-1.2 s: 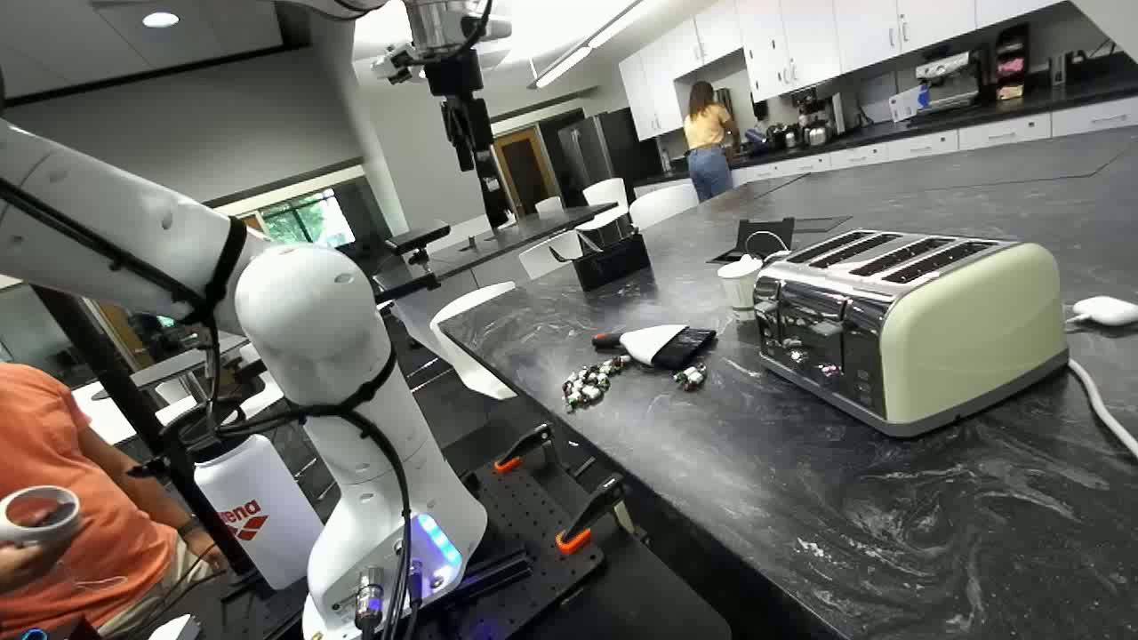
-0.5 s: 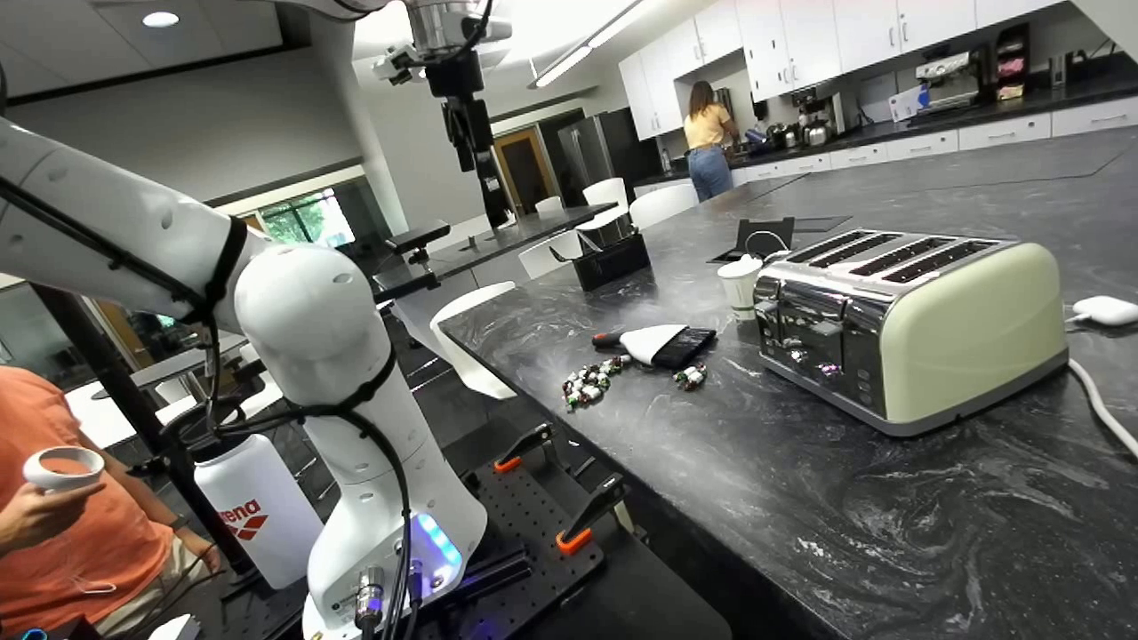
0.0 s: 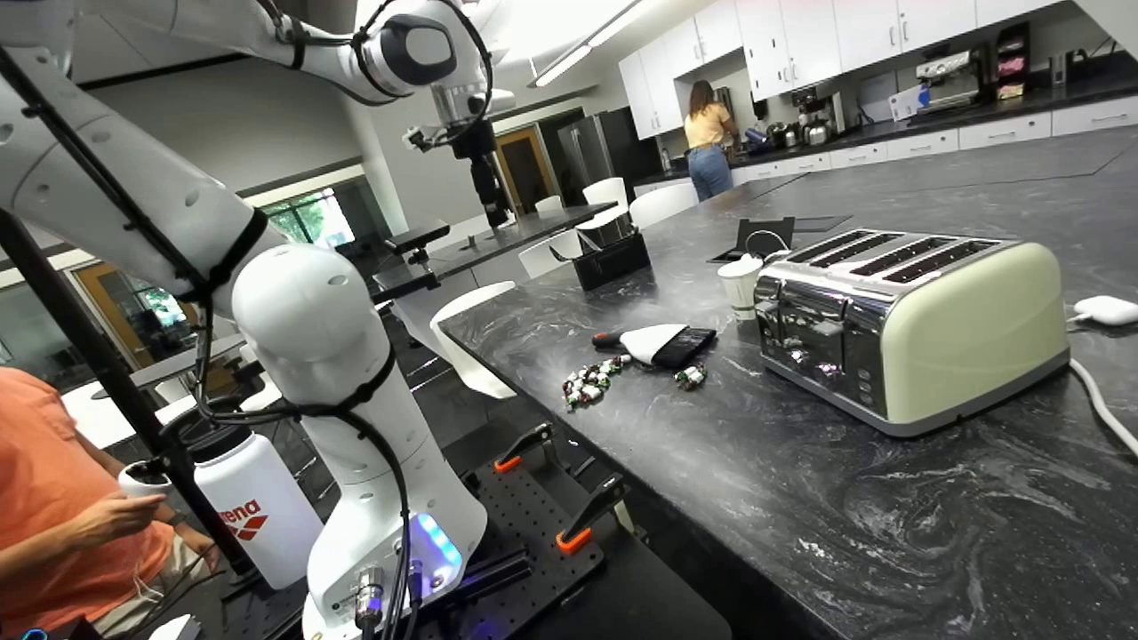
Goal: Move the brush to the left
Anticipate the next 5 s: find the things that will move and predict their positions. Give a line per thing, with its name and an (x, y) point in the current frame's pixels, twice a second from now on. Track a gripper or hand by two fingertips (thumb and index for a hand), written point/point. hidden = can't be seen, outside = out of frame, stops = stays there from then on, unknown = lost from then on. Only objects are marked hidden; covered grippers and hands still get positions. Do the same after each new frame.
human hand on the left: (142, 496)/(165, 500) (106, 507)/(125, 511) (25, 508)/(45, 511) (56, 536)/(76, 544) (76, 555)/(95, 566) (93, 573)/(110, 586) (93, 580)/(108, 595) (93, 583)/(108, 599) (94, 588)/(109, 603) (97, 583)/(114, 594) (94, 555)/(115, 560)
gripper: (498, 222)/(494, 213) (535, 260)/(542, 245) (539, 265)/(547, 250) (554, 272)/(564, 253) (568, 302)/(583, 283) (580, 324)/(593, 304) (590, 335)/(603, 314) (592, 341)/(606, 321) (598, 343)/(612, 322) (601, 347)/(613, 329) (606, 342)/(612, 333)

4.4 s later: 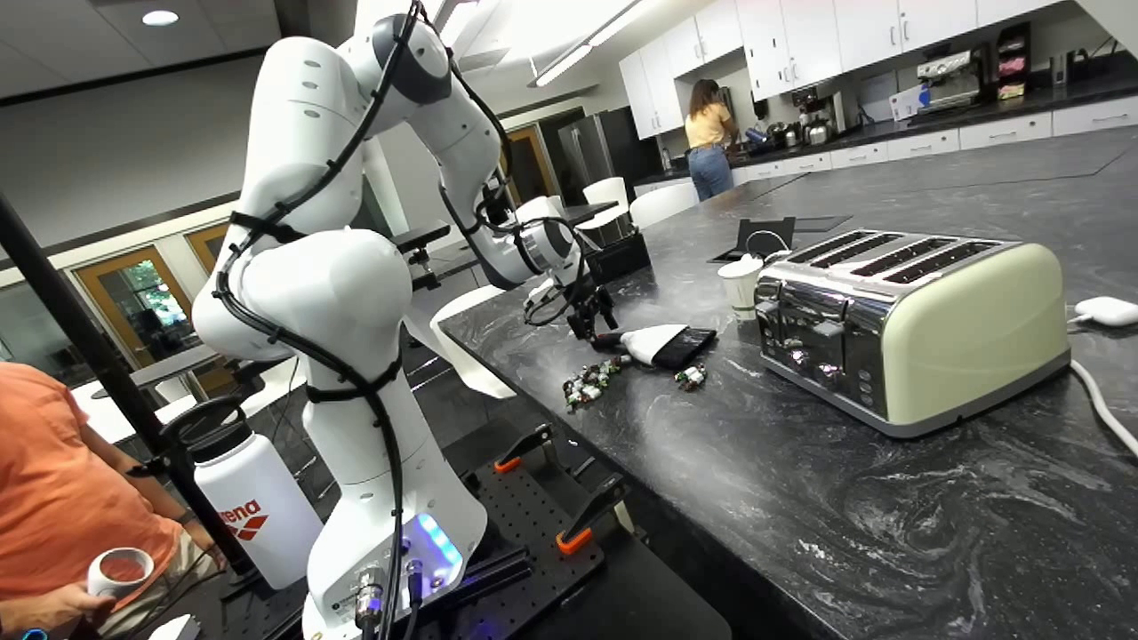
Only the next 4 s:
white and black hand brush: (658, 345) (655, 338) (652, 332) (645, 321) (636, 308) stops
human hand on the left: (98, 588)/(114, 601) (95, 560)/(115, 567) (92, 532)/(115, 533) (110, 517)/(134, 513) (143, 510)/(166, 502) (156, 519)/(179, 509) (135, 515)/(159, 505) (92, 493)/(118, 484) (49, 472)/(77, 464)
gripper: (599, 346)/(613, 327) (606, 342)/(612, 333) (603, 336)/(608, 327) (592, 314)/(592, 307) (592, 313)/(587, 308) (586, 308)/(578, 305) (594, 319)/(584, 317) (602, 316)/(588, 314) (590, 274)/(567, 269)

